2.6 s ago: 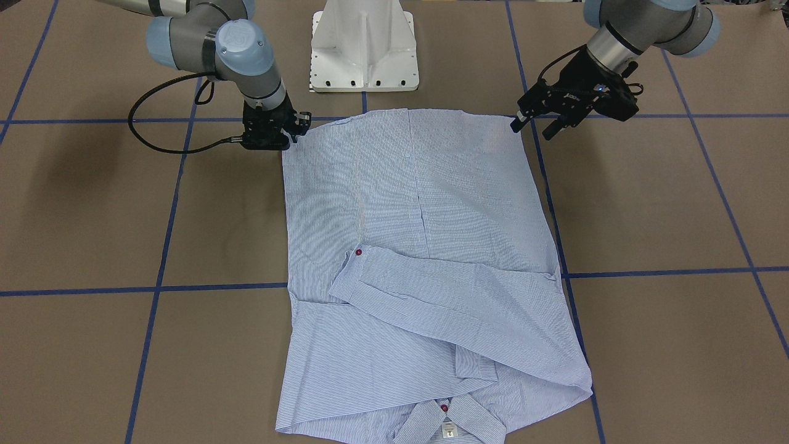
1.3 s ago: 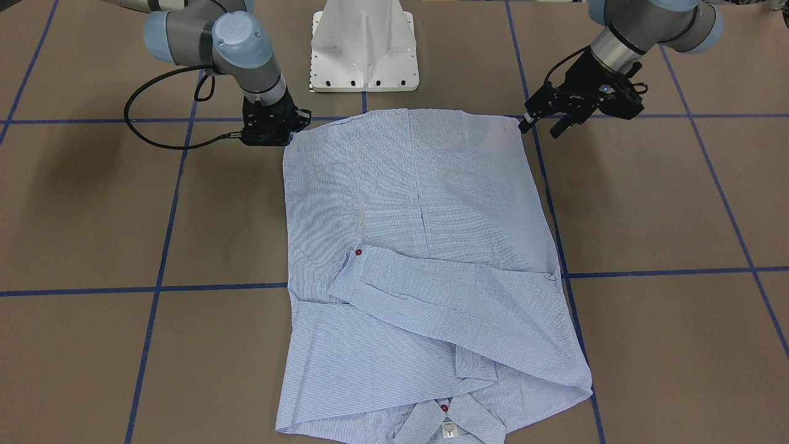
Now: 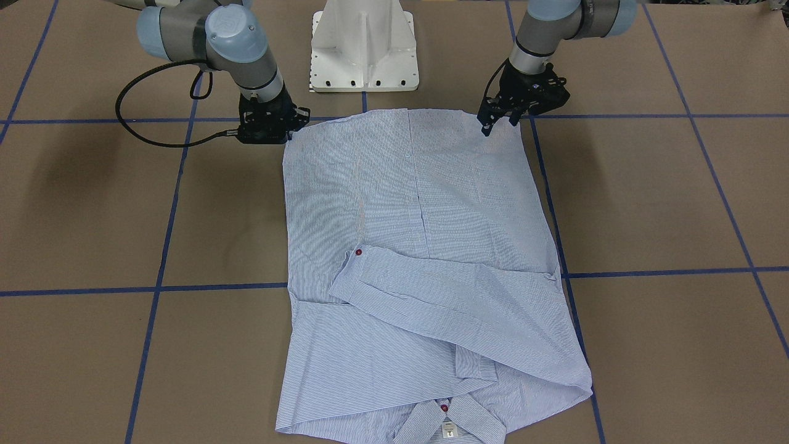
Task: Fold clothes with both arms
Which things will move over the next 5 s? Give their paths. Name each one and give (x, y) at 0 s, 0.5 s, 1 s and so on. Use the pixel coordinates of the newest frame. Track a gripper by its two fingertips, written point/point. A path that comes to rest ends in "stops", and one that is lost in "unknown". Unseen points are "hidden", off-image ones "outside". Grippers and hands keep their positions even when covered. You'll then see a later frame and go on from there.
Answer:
light blue striped shirt: (424, 276) (424, 276) (424, 276) (424, 276) (424, 276) (424, 276) (425, 276) (425, 275) (424, 274) (410, 258) (395, 240)
robot's left gripper: (510, 127)/(485, 136) (519, 125)/(493, 135) (527, 126)/(502, 136) (519, 121)/(497, 130) (517, 122)/(499, 130) (519, 123)/(501, 130) (517, 124)/(503, 130) (509, 124)/(509, 124) (495, 117)/(495, 117) (480, 110)/(479, 110) (475, 87)/(474, 87)
robot's right gripper: (289, 137)/(289, 137) (289, 138)/(288, 138) (288, 138)/(288, 138) (286, 139)/(286, 139) (286, 140)/(285, 140) (285, 141)/(285, 141) (284, 142)/(284, 142) (283, 143)/(283, 143) (281, 140)/(280, 140) (268, 115)/(268, 115) (256, 88)/(256, 88)

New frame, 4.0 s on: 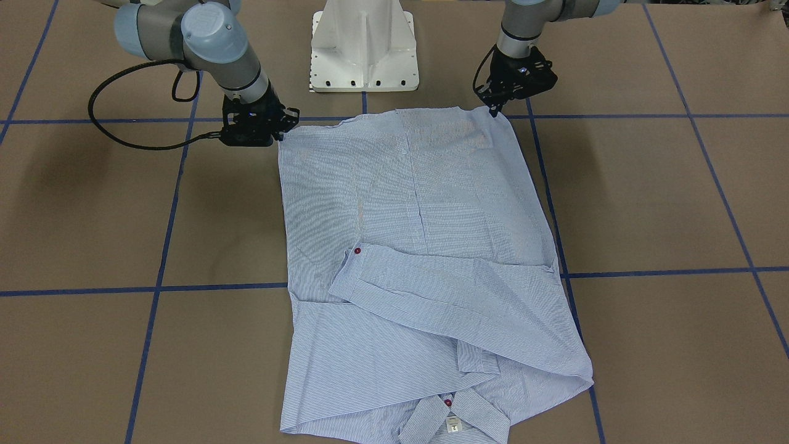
light blue striped shirt: (424, 274) (409, 257) (394, 239) (388, 234) (387, 234) (386, 241) (388, 258) (388, 268) (388, 275) (389, 280) (390, 285)
robot's left gripper: (494, 116)/(493, 117) (479, 109)/(479, 109) (474, 85)/(474, 85) (465, 57)/(465, 58) (469, 64)/(468, 64) (488, 102)/(488, 102) (519, 140)/(519, 141) (524, 176)/(523, 177) (540, 203)/(539, 203) (542, 238)/(542, 238) (560, 272)/(560, 272)
robot's right gripper: (281, 139)/(280, 139) (267, 114)/(267, 114) (255, 87)/(255, 87) (243, 60)/(242, 60) (246, 83)/(246, 83) (232, 136)/(232, 136) (225, 176)/(225, 176) (235, 207)/(235, 207) (231, 245)/(230, 245) (234, 277)/(233, 277) (234, 313)/(233, 313)

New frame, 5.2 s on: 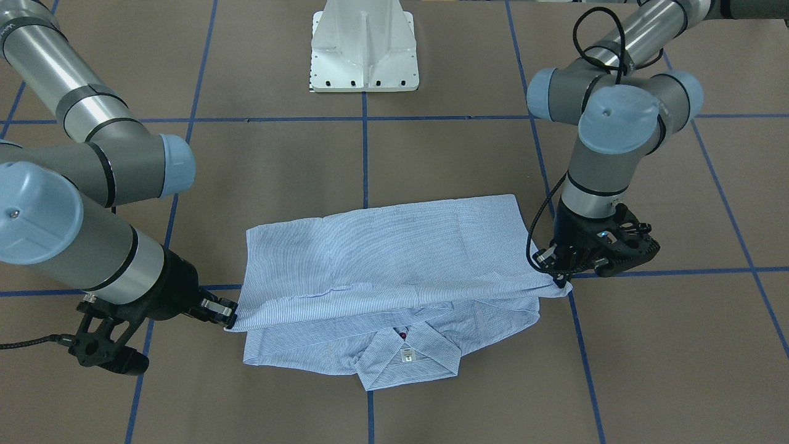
robot's left gripper: (561, 284)/(560, 284) (556, 304)/(555, 304) (548, 305)/(547, 305) (542, 294)/(527, 300) (565, 283)/(522, 296) (565, 267)/(520, 279) (562, 255)/(516, 268) (557, 247)/(512, 259) stops
robot's right gripper: (232, 321)/(232, 321) (232, 330)/(231, 330) (242, 325)/(242, 325) (240, 323)/(237, 322) (253, 327)/(217, 315) (262, 283)/(219, 270) (267, 241)/(228, 231) (278, 234)/(237, 225) (276, 236)/(233, 235) (280, 243)/(239, 248) (283, 248)/(244, 255)

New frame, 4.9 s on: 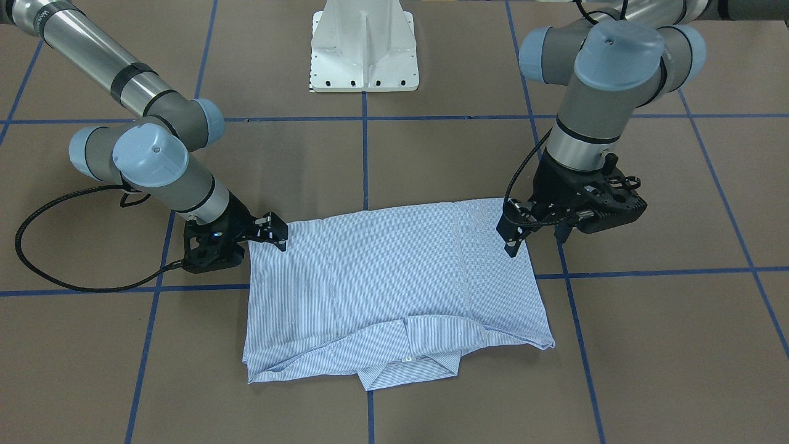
light blue striped shirt: (392, 290) (392, 289) (391, 288) (386, 284) (348, 255) (320, 227) (308, 201) (296, 174) (290, 162) stops
robot's left gripper: (557, 242)/(511, 255) (558, 242)/(512, 255) (559, 243)/(513, 255) (563, 243)/(517, 256) (565, 242)/(519, 256) (565, 240)/(519, 253) (565, 237)/(518, 250) (559, 232)/(512, 244) (517, 199)/(472, 205) (456, 164)/(419, 169) (441, 164)/(409, 170)
robot's right gripper: (283, 249)/(244, 256) (282, 244)/(247, 251) (271, 239)/(267, 239) (257, 215)/(257, 215) (230, 175)/(230, 176) (216, 124)/(215, 124) (223, 60)/(223, 60) (226, 31)/(222, 34) (225, 48)/(199, 67) (204, 80)/(173, 105) (200, 93)/(168, 118)

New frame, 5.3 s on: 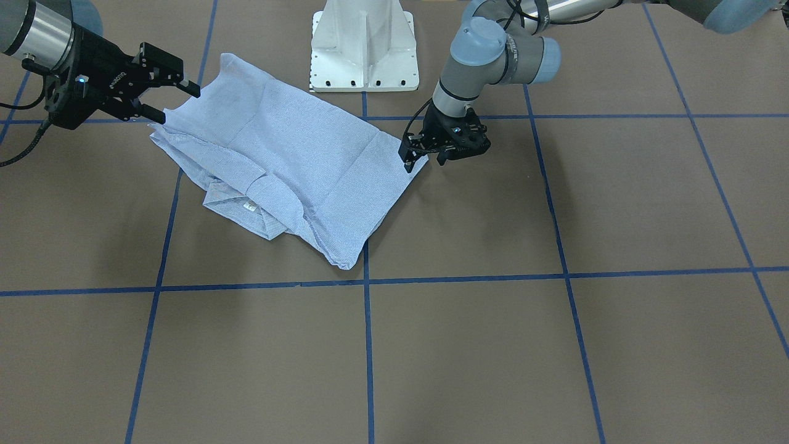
robot's left gripper: (438, 165)/(408, 172) (433, 163)/(406, 169) (431, 162)/(406, 167) (425, 159)/(408, 162) (423, 152)/(411, 154) (419, 152)/(418, 152) (430, 151)/(412, 155) (434, 153)/(412, 158) (429, 158)/(412, 162) (424, 160)/(415, 162) (419, 159)/(419, 159)
robot's right gripper: (200, 95)/(168, 120) (200, 96)/(167, 120) (199, 98)/(167, 122) (198, 101)/(166, 124) (199, 103)/(166, 125) (202, 107)/(169, 130) (203, 113)/(170, 134) (206, 120)/(173, 141) stops

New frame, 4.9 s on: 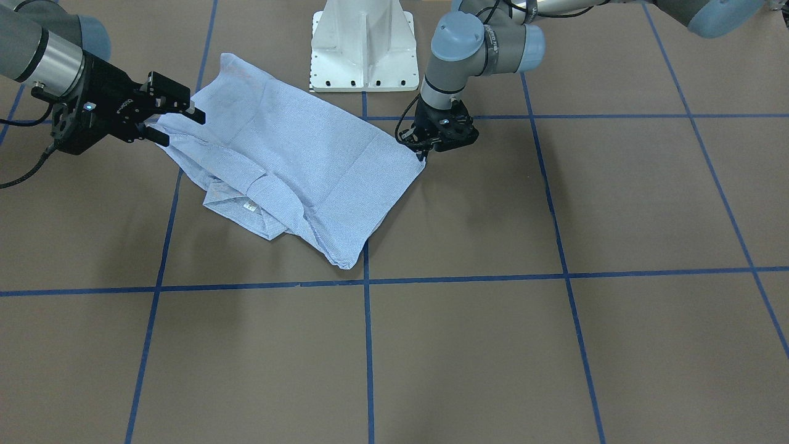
light blue striped shirt: (290, 162) (300, 170) (311, 184) (322, 212) (334, 240) (342, 258) (346, 263) stops
robot's left gripper: (420, 160)/(420, 160) (417, 159)/(417, 159) (437, 198)/(437, 198) (433, 284)/(433, 284) (433, 342)/(432, 342) (428, 363)/(428, 363) (443, 373)/(431, 374) (475, 365)/(429, 368) (502, 324)/(459, 327) (508, 297)/(465, 299) (507, 294)/(463, 295)
robot's right gripper: (205, 122)/(171, 143) (203, 122)/(170, 142) (202, 122)/(168, 143) (201, 123)/(168, 143) (200, 124)/(166, 144) (196, 128)/(162, 147) (198, 138)/(163, 156) (239, 168)/(198, 183) (297, 203)/(250, 213) (320, 227)/(274, 236) (318, 221)/(275, 230)

